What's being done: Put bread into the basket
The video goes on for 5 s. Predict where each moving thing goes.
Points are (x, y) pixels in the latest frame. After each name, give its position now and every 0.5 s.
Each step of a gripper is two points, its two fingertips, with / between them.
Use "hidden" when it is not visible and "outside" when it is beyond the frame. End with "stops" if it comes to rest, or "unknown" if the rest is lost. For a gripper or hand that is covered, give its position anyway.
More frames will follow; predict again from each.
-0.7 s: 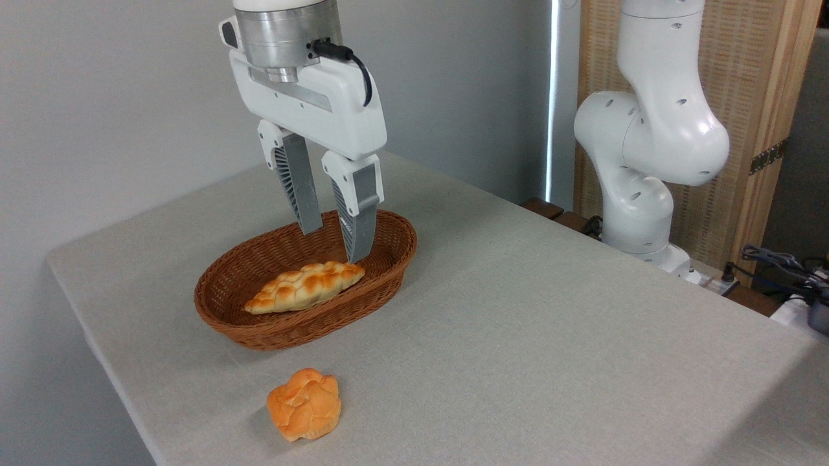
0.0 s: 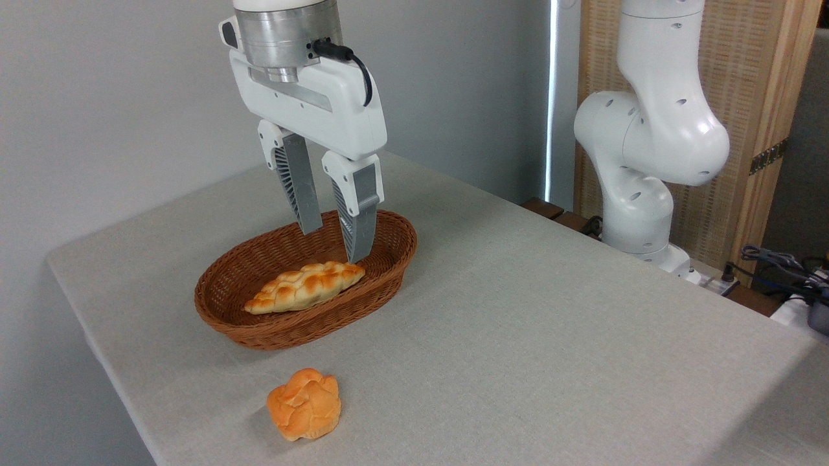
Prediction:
round orange bread roll: (304, 404) (304, 404) (304, 404) (304, 404) (306, 404) (308, 404) (308, 404) (308, 404) (322, 342) (336, 280) (350, 217)
white two-finger gripper: (312, 232)/(359, 259) (293, 260)/(349, 284) (276, 294)/(340, 314) (266, 355)/(339, 363) (266, 389)/(340, 394) (273, 404)/(345, 412) (280, 401)/(339, 410) (286, 399)/(333, 408) (305, 336)/(342, 346) (324, 274)/(352, 285) (343, 211)/(361, 224)

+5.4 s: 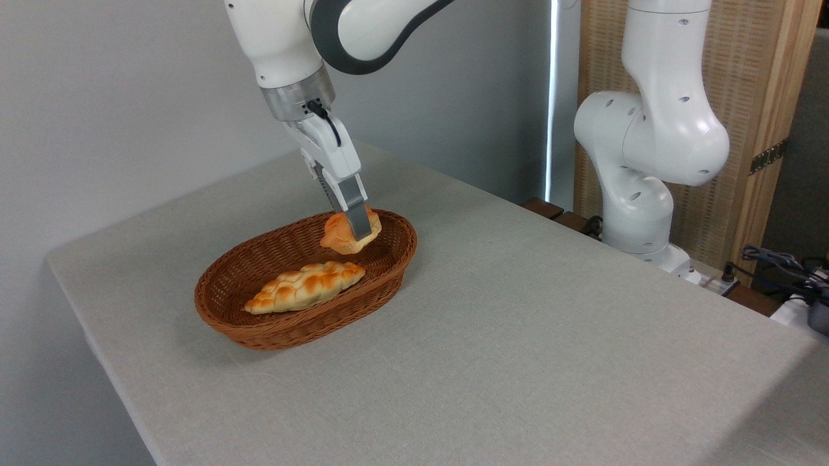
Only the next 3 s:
round orange bread roll: (351, 229) (350, 230) (370, 254) stops
white two-finger gripper: (345, 223)/(363, 237) (345, 224)/(361, 238) (337, 216)/(363, 241) (297, 193)/(334, 220) (291, 211)/(330, 241) (299, 229)/(342, 258) (299, 228)/(342, 256)

